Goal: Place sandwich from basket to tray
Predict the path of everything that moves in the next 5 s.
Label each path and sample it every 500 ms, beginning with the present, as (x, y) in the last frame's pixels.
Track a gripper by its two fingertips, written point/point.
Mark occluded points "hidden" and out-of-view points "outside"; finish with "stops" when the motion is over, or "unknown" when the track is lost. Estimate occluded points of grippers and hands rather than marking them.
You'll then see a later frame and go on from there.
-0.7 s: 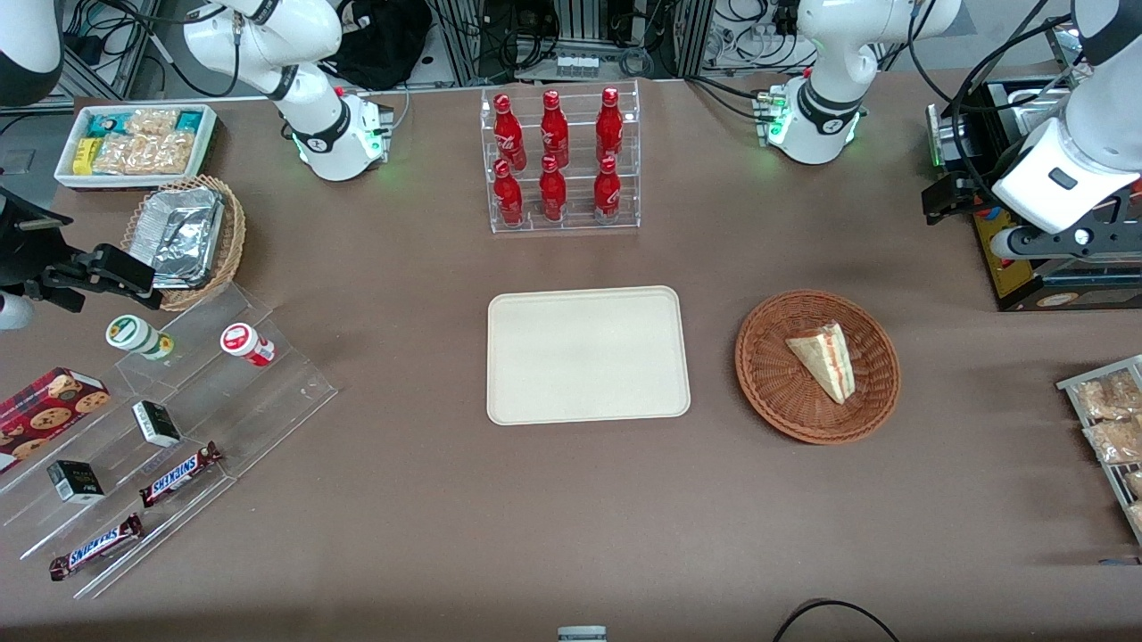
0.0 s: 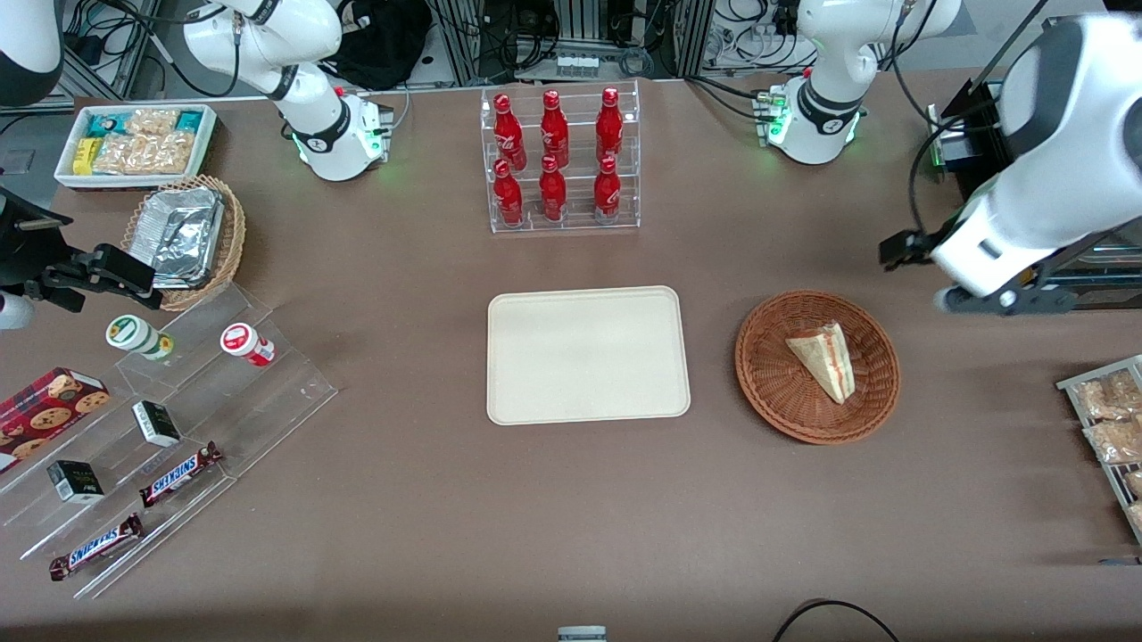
triangular sandwich: (823, 360) (823, 360) (823, 360) (823, 361) (823, 364) (824, 365) (827, 361) (787, 355) (695, 360) (643, 362) (598, 362)
gripper: (890, 265)/(959, 265) (844, 304)/(903, 307) (821, 320)/(875, 323) (816, 340)/(862, 326) (814, 347)/(848, 318) (814, 352)/(838, 329) (837, 346)/(845, 339) (788, 335)/(794, 332) (692, 323)/(699, 322) (627, 329)/(634, 327) (590, 327)/(597, 325)

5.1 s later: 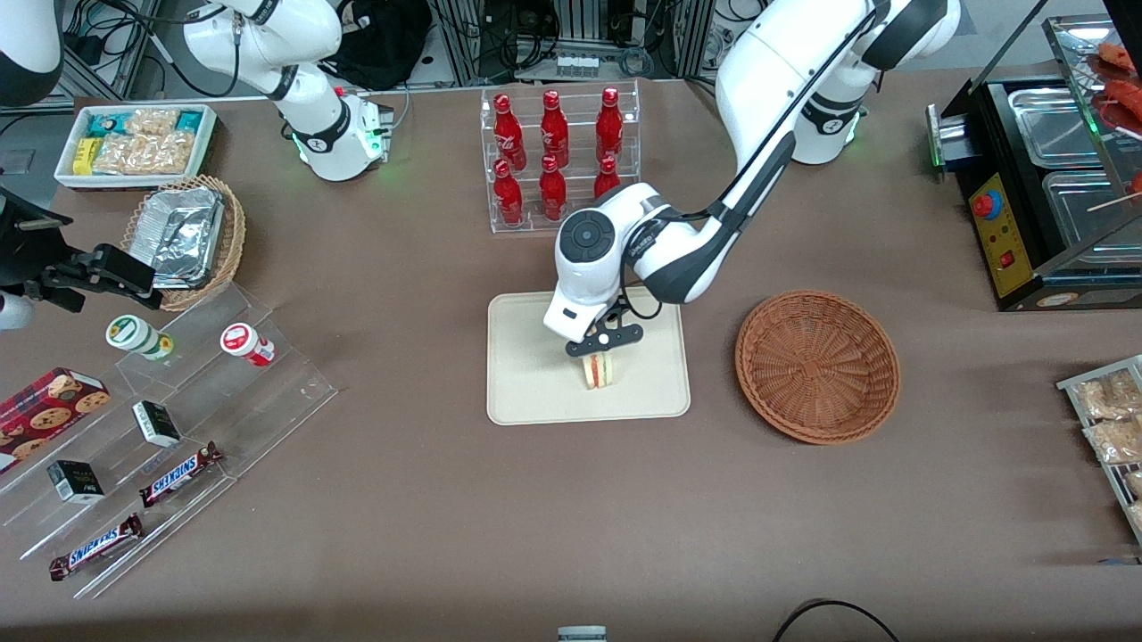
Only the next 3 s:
gripper: (590, 330)/(597, 328) (579, 339)/(600, 333) (570, 332)/(619, 317) (632, 339)/(683, 319) (725, 356)/(780, 339) (811, 309)/(874, 299) (885, 267)/(952, 264)

